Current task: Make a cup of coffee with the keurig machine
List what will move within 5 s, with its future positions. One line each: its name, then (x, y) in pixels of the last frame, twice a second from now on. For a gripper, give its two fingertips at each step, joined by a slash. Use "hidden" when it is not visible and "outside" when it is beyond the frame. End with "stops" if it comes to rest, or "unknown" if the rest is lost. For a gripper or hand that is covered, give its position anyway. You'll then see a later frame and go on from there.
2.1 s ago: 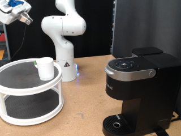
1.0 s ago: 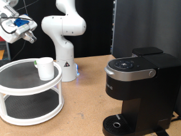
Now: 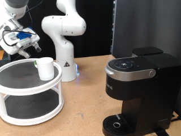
white mug with green-taped handle: (45, 69) (45, 69) (45, 69) (45, 69) (45, 69) (47, 66) (48, 61) (50, 56) (59, 59) (74, 64) (83, 69)
white robot gripper: (29, 57)/(39, 51) (29, 61)/(40, 54) (29, 65)/(41, 58) (29, 67)/(40, 59) (32, 66)/(37, 60) (34, 64)/(37, 62) (35, 59)/(38, 57) (37, 54)/(39, 52) (45, 57)/(48, 55) (60, 61)/(62, 58) (69, 65)/(71, 62)

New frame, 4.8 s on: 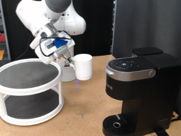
white mug with green-taped handle: (83, 67) (84, 72) (85, 79) (88, 89) (91, 99) (97, 105) (104, 108) (111, 112) (116, 115) stops
white robot gripper: (68, 63)/(70, 61) (69, 67)/(72, 65) (71, 74)/(74, 71) (74, 84)/(77, 81) (77, 94)/(80, 91) (83, 99)/(86, 96) (90, 103)/(92, 100) (96, 107)/(99, 104) (101, 111)/(104, 108) (100, 114)/(105, 106) (93, 109)/(101, 97)

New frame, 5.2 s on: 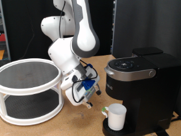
white robot gripper: (90, 107)/(99, 93) (85, 100)/(94, 87) (86, 92)/(93, 79) (86, 83)/(93, 69) (91, 73)/(96, 60) (92, 65)/(96, 53) (93, 57)/(97, 45) (93, 50)/(97, 37) (98, 49)/(99, 38) (103, 48)/(102, 37) (113, 39)/(111, 30)

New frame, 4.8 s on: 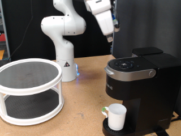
white robot gripper: (110, 41)/(108, 31) (118, 37)/(114, 28) (130, 32)/(123, 24) (141, 27)/(132, 21) (137, 37)/(128, 28) (133, 45)/(126, 38) (129, 51)/(125, 46) (126, 56)/(124, 54) (125, 63)/(124, 61) (124, 65)/(124, 63) (124, 65)/(124, 63)

